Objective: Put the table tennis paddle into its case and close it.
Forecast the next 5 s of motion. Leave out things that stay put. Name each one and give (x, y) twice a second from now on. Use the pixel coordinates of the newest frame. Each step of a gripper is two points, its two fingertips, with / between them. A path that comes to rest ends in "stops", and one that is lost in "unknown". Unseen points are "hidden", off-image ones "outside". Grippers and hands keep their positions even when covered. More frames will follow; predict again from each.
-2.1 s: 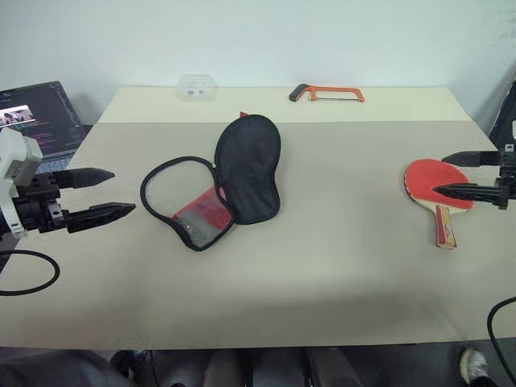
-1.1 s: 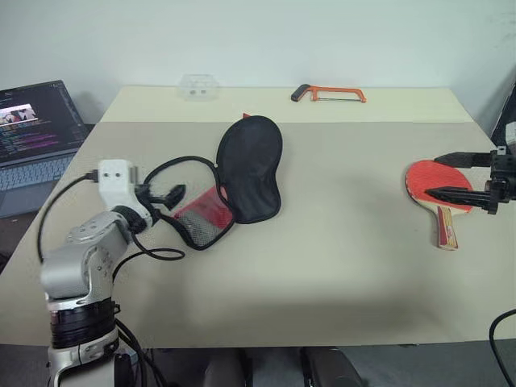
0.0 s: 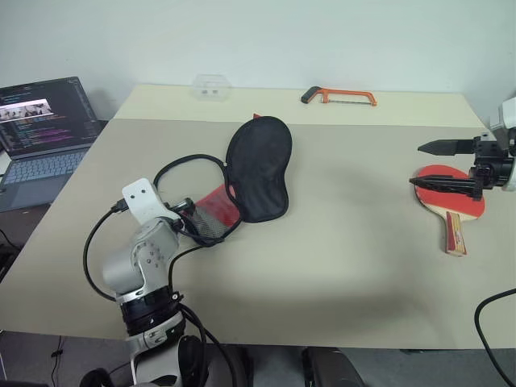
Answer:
red and black paddle case: (230, 181) (248, 169) (264, 170) (281, 162) (288, 168) (293, 178) (303, 186) (304, 188) (306, 190) (304, 190) (300, 189)
red table tennis paddle: (451, 201) (456, 204) stops
blue plush keychain: hidden hidden hidden (260, 166) (285, 161) (290, 164) (296, 167) (295, 169) (295, 170) stops
left gripper: (181, 209)/(189, 202) (205, 202)/(212, 202) (217, 189)/(224, 189) (235, 171)/(240, 172) (237, 173)/(242, 174) (233, 175)/(239, 175) (246, 174)/(252, 176) (255, 167)/(261, 169) (264, 160)/(269, 163) (265, 158)/(270, 161) (260, 159)/(264, 162)
right gripper: (417, 149)/(409, 181) (418, 147)/(409, 178) (416, 145)/(407, 176) (414, 142)/(404, 173) (414, 139)/(403, 171) (414, 135)/(404, 168) (415, 132)/(404, 165) (417, 128)/(404, 161) (418, 124)/(405, 157) (421, 122)/(406, 154) (422, 119)/(406, 152)

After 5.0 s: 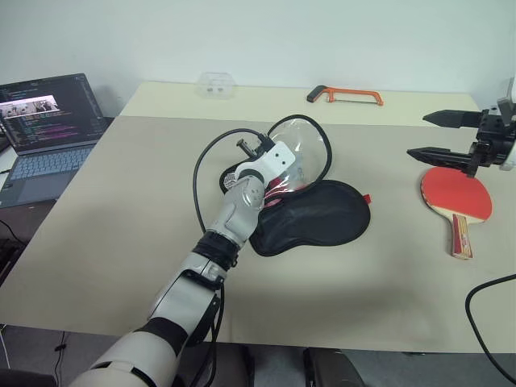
red and black paddle case: (300, 189) (303, 176) (312, 188) (309, 189) (305, 189) (302, 191) (300, 192) (303, 187) (296, 187) (291, 184) (293, 190)
red table tennis paddle: (457, 204) (457, 204) (458, 204) (456, 202) (451, 199) (448, 198) (446, 198) (444, 197) (438, 193) stops
blue plush keychain: (291, 171) (298, 162) (311, 170) (304, 168) (292, 167) (288, 167) (284, 167) (280, 167) (275, 166) stops
left gripper: (260, 159)/(264, 162) (265, 139)/(270, 142) (276, 147)/(287, 156) (256, 131)/(286, 156) (242, 164)/(266, 197) (236, 190)/(245, 227) (228, 206)/(235, 242) (226, 203)/(235, 239) (225, 205)/(235, 241) (223, 207)/(235, 244) (225, 203)/(237, 239)
right gripper: (422, 119)/(406, 152) (418, 118)/(403, 151) (413, 124)/(395, 153) (397, 143)/(375, 160) (385, 199)/(362, 207) (376, 202)/(363, 209) (368, 195)/(366, 199) (362, 160)/(361, 165) (348, 157)/(347, 161) (332, 146)/(330, 152) (332, 120)/(326, 148)

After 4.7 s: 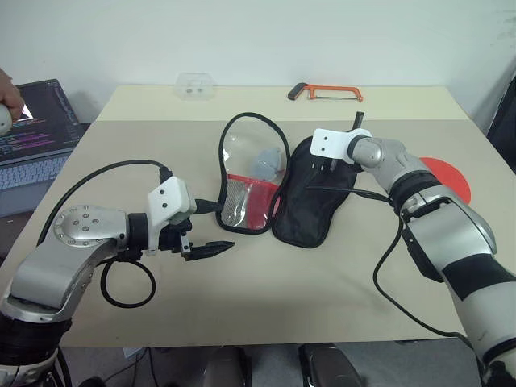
red and black paddle case: (288, 182) (296, 196) (296, 196) (296, 196) (298, 196) (310, 195) (319, 186) (320, 172) stops
red table tennis paddle: (437, 193) (439, 194) (439, 194) (438, 193) (441, 194) (453, 200) stops
blue plush keychain: (268, 164) (273, 167) (274, 167) (273, 167) (276, 167) (286, 166) (290, 167) (290, 167) (288, 166) stops
left gripper: (223, 207)/(235, 244) (227, 201)/(238, 236) (256, 209)/(255, 249) (281, 219)/(272, 256) (293, 225)/(278, 263) (295, 231)/(287, 248) (300, 227)/(297, 234) (319, 214)/(320, 219) (332, 204)/(335, 210) (331, 189)/(339, 212) (317, 171)/(325, 212)
right gripper: (326, 137)/(324, 148) (335, 108)/(327, 148) (348, 78)/(328, 115) (364, 62)/(337, 98) (379, 65)/(348, 100) (379, 62)/(348, 97) (379, 61)/(347, 95) (379, 62)/(347, 97) (376, 65)/(345, 99) (377, 69)/(346, 102) (421, 104)/(390, 132)

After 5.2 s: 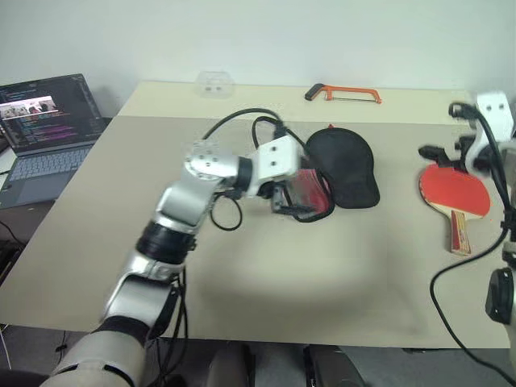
red table tennis paddle: (455, 200) (452, 199) (448, 198) (428, 191) (401, 148) (358, 129) (337, 143) (334, 152) (335, 156) stops
left gripper: (310, 164)/(315, 210) (260, 163)/(266, 201) (236, 164)/(252, 194) (237, 159)/(254, 189) (233, 161)/(250, 191) (231, 161)/(248, 193) (223, 165)/(241, 197) stops
right gripper: (448, 127)/(418, 151) (476, 198)/(452, 207) (448, 216)/(420, 222) (435, 212)/(427, 216) (409, 175)/(399, 178) (372, 156)/(361, 159) (355, 165)/(345, 169) (352, 171)/(343, 175) (354, 174)/(344, 178) (355, 177)/(345, 181) (362, 170)/(332, 185)

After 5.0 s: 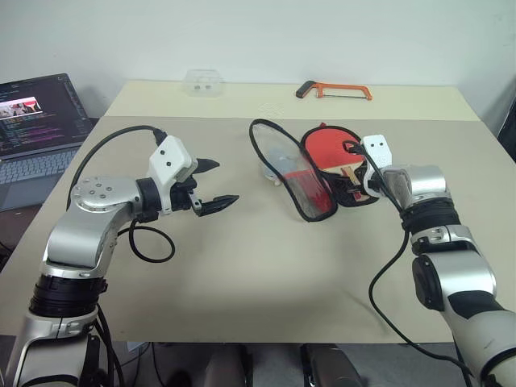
red and black paddle case: (317, 168) (322, 169) (322, 169) (328, 166) (351, 158) (350, 164) (349, 166) (345, 166) (337, 165) (330, 165) (324, 171)
red table tennis paddle: (337, 158) (345, 159) (345, 159) (347, 160) (349, 160) (347, 160) (347, 160) (343, 159) (335, 158) (329, 158) (323, 165)
blue plush keychain: (277, 166) (285, 165) (285, 166) (288, 165) (291, 165) (288, 166) (287, 167) (284, 168) (277, 168) (273, 168) (273, 169)
left gripper: (220, 164)/(239, 196) (227, 179)/(242, 212) (255, 188)/(260, 198) (303, 180)/(307, 183) (355, 167)/(359, 171) (316, 170)/(325, 184) (275, 174)/(290, 198) (257, 181)/(274, 211) (253, 182)/(272, 212) stops
right gripper: (362, 170)/(332, 185) (398, 129)/(371, 145) (399, 172)/(390, 205) (406, 168)/(394, 202) (426, 152)/(407, 187) (411, 164)/(401, 192) (390, 176)/(393, 197) (376, 182)/(384, 199) (365, 179)/(371, 195) (353, 178)/(359, 193) (340, 180)/(344, 196)

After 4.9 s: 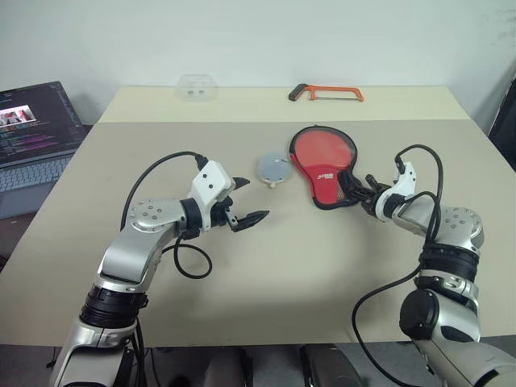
red and black paddle case: (325, 165) (319, 196) (316, 230) (313, 263) (313, 272) (317, 274) (318, 275) (318, 275) (316, 275) stops
red table tennis paddle: (324, 159) (318, 189) (315, 221) (311, 253) (311, 261) (315, 262) (316, 263) (316, 263) (315, 263) stops
blue plush keychain: (274, 168) (269, 170) (270, 183) (272, 197) (274, 198) (282, 198) (283, 198) (282, 198) (281, 198) (279, 198) (277, 198)
left gripper: (250, 181)/(269, 211) (254, 185)/(272, 215) (252, 187)/(269, 217) (251, 189)/(267, 220) (258, 186)/(274, 217) (270, 179)/(288, 211) (297, 196)/(309, 229) (314, 218)/(322, 250) (297, 220)/(306, 252) (270, 216)/(284, 250) (239, 211)/(256, 245)
right gripper: (342, 172)/(347, 189) (331, 211)/(334, 225) (326, 255)/(329, 267) (321, 299)/(324, 309) (346, 284)/(345, 303) (394, 246)/(385, 279) (367, 196)/(356, 229) (319, 170)/(305, 197) (303, 170)/(289, 196) (295, 176)/(281, 201) (288, 182)/(273, 209)

